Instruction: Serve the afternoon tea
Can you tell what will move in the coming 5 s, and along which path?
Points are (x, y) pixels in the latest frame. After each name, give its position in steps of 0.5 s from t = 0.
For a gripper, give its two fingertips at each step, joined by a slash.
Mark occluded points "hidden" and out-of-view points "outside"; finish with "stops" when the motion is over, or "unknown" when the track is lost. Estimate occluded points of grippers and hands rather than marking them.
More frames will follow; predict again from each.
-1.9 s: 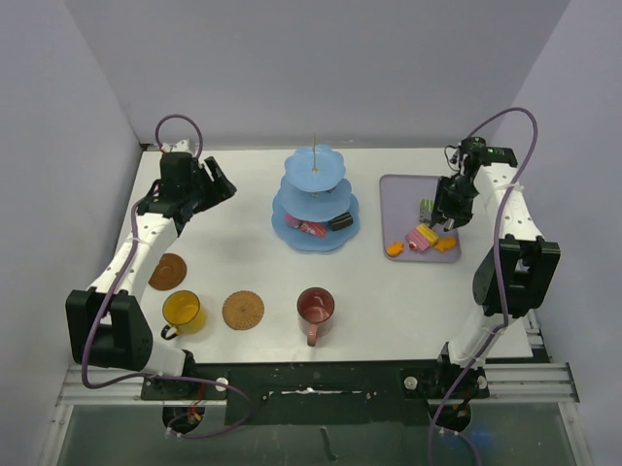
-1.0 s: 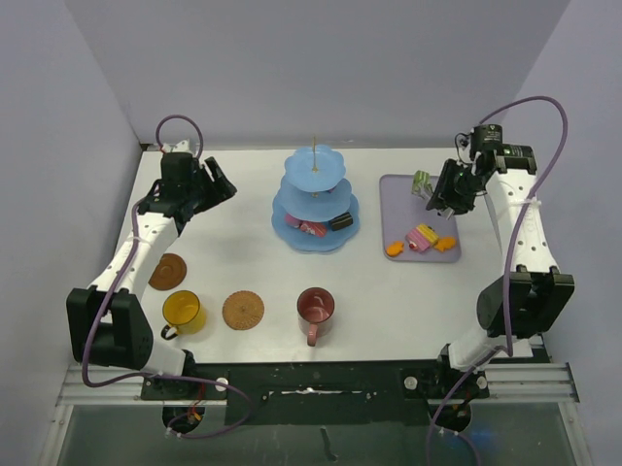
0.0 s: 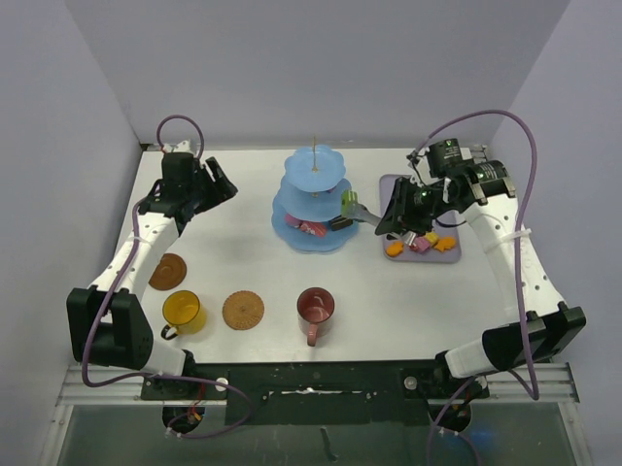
green striped cake: (349, 202) (329, 200) (310, 198) (302, 197) stops
metal tongs: (378, 221) (360, 216) (342, 210) (334, 205) (332, 204) (337, 210) (376, 217) (428, 229) (445, 245) stops
robot's right gripper: (377, 233)/(386, 236) (352, 225)/(360, 228) (338, 219)/(346, 222) (330, 211)/(338, 215) (327, 211)/(337, 216) (332, 217)/(342, 221) (365, 227)/(375, 231) (426, 236)/(436, 242) (438, 252)/(448, 259) stops

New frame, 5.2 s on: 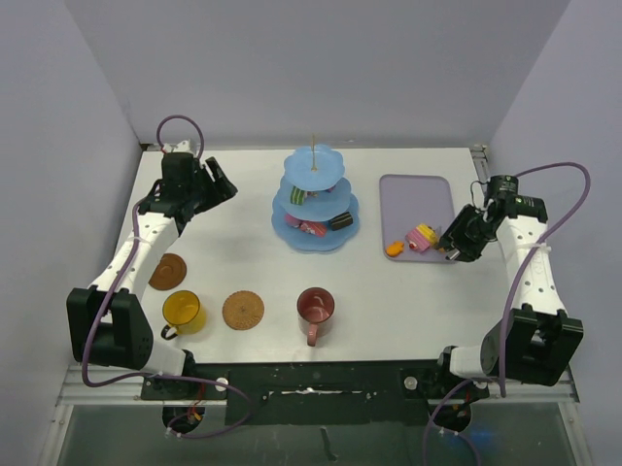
pink cake: (418, 240) (417, 238) (417, 234) (418, 227) (418, 220) (415, 212) (406, 196) (366, 191) (340, 195) (326, 200) (323, 202)
yellow cake: (428, 233) (426, 230) (425, 225) (425, 217) (425, 210) (423, 202) (414, 185) (373, 179) (347, 183) (334, 189) (330, 192)
metal tongs: (445, 243) (441, 241) (440, 238) (441, 233) (441, 229) (441, 224) (435, 212) (400, 206) (376, 206) (362, 208) (357, 210)
robot's right gripper: (438, 248)/(447, 256) (434, 245)/(442, 253) (430, 250)/(438, 259) (431, 248)/(436, 253) (433, 236)/(438, 242) (433, 230)/(438, 235) (431, 217)/(436, 223) (388, 212)/(392, 217) (369, 214)/(374, 219) (354, 218)/(359, 223) (351, 220)/(356, 225)

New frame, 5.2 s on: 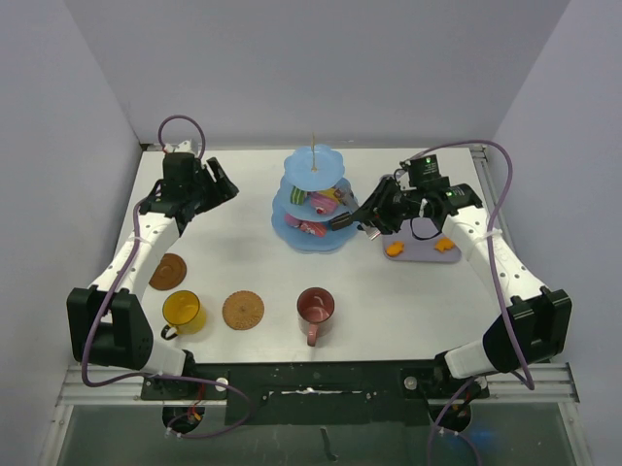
metal tongs: (357, 211) (361, 212) (384, 216) (411, 231) (415, 246) (407, 249) (409, 246) (412, 247) (411, 249) stops
robot's left gripper: (217, 198)/(236, 189) (217, 198)/(236, 189) (217, 198)/(236, 189) (217, 198)/(236, 189) (216, 198)/(236, 189) (210, 197)/(231, 188) (179, 185)/(207, 177) (186, 206)/(212, 195) (188, 226)/(213, 216) (187, 251)/(212, 242) (186, 255)/(211, 248)
robot's right gripper: (350, 219)/(357, 226) (357, 218)/(365, 226) (375, 213)/(383, 222) (406, 233)/(415, 240) (410, 256)/(420, 262) (405, 257)/(415, 263) (404, 253)/(416, 258) (409, 254)/(421, 257) (409, 260)/(422, 262) stops

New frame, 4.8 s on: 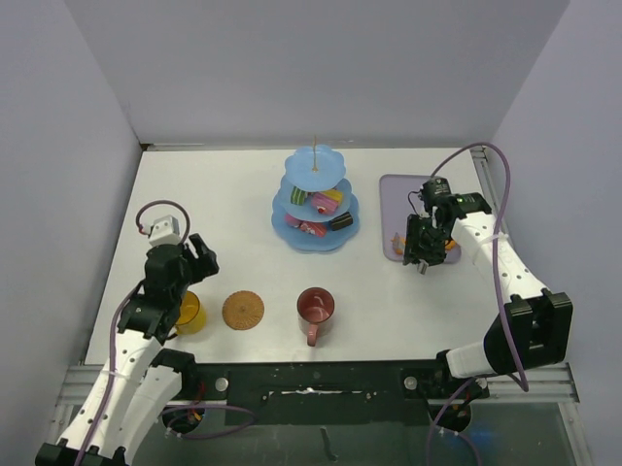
orange fish-shaped pastry: (398, 246) (399, 245) (398, 243) (402, 239) (407, 238) (404, 236) (415, 230) (419, 207) (383, 169) (336, 165) (310, 174)
metal tongs: (410, 252) (409, 253) (410, 253) (418, 248) (419, 248) (415, 253) (425, 244) (433, 222) (405, 192) (368, 189) (342, 192)
robot's left gripper: (188, 261)/(213, 253) (185, 255)/(210, 247) (183, 251)/(209, 243) (183, 253)/(209, 244) (183, 252)/(209, 244) (183, 253)/(208, 244) (182, 255)/(208, 247) (184, 253)/(210, 245) (184, 250)/(210, 241) stops
robot's right gripper: (406, 263)/(419, 266) (406, 264)/(419, 266) (405, 267)/(416, 268) (412, 260)/(421, 262) (414, 258)/(428, 261) (410, 265)/(424, 266) (419, 258)/(429, 259) (430, 234)/(439, 238) (412, 191)/(421, 195) (366, 203)/(374, 204) (340, 207)/(349, 207)

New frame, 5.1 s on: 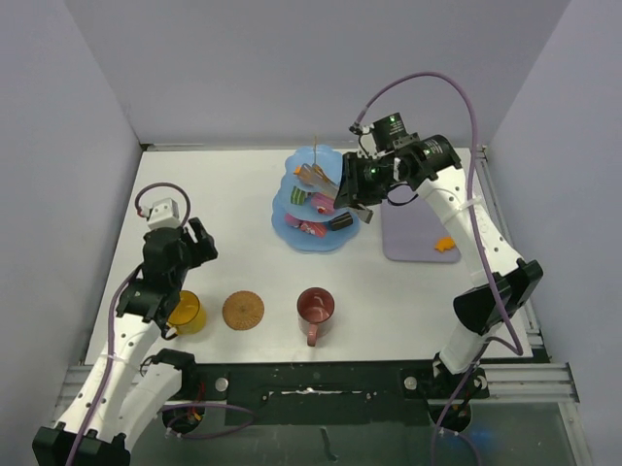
metal tongs: (335, 192) (334, 189) (350, 183) (388, 198) (458, 240) (459, 244) (459, 246) (446, 244) (441, 239) stops
robot's left gripper: (184, 245)/(211, 237) (185, 243)/(211, 236) (186, 242)/(212, 235) (187, 242)/(213, 235) (188, 237)/(214, 230) (191, 234)/(216, 227) stops
robot's right gripper: (337, 206)/(346, 206) (334, 202)/(347, 202) (348, 196)/(359, 197) (384, 208)/(394, 211) (449, 246)/(459, 252) (455, 258)/(465, 265) (453, 252)/(465, 260) (438, 253)/(450, 260) (433, 246)/(446, 253) stops

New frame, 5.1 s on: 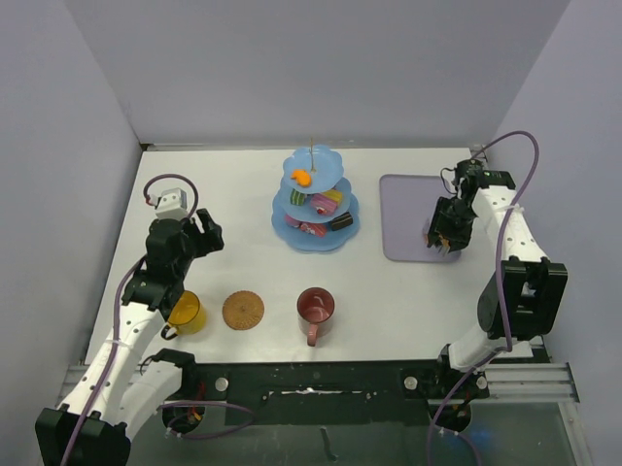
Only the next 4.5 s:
orange fish-shaped pastry: (435, 239) (435, 239) (430, 235) (423, 231) (418, 225) (415, 216) (412, 215) (397, 192) (382, 169) (348, 162)
metal tongs: (436, 238) (437, 238) (434, 233) (430, 229) (428, 225) (428, 220) (427, 220) (415, 201) (403, 181) (374, 172)
robot's left gripper: (193, 232)/(219, 226) (193, 232)/(219, 227) (193, 232)/(219, 227) (194, 233)/(220, 227) (192, 232)/(218, 226) (188, 244)/(214, 238) (180, 245)/(207, 236) (174, 242)/(207, 228) (170, 244)/(203, 227) (165, 242)/(198, 225)
robot's right gripper: (430, 246)/(444, 251) (431, 247)/(445, 252) (431, 247)/(441, 251) (425, 239)/(434, 243) (422, 231)/(431, 236) (422, 229)/(432, 234) (422, 230)/(432, 234) (420, 218)/(429, 222) (404, 190)/(413, 195) (371, 183)/(380, 187)

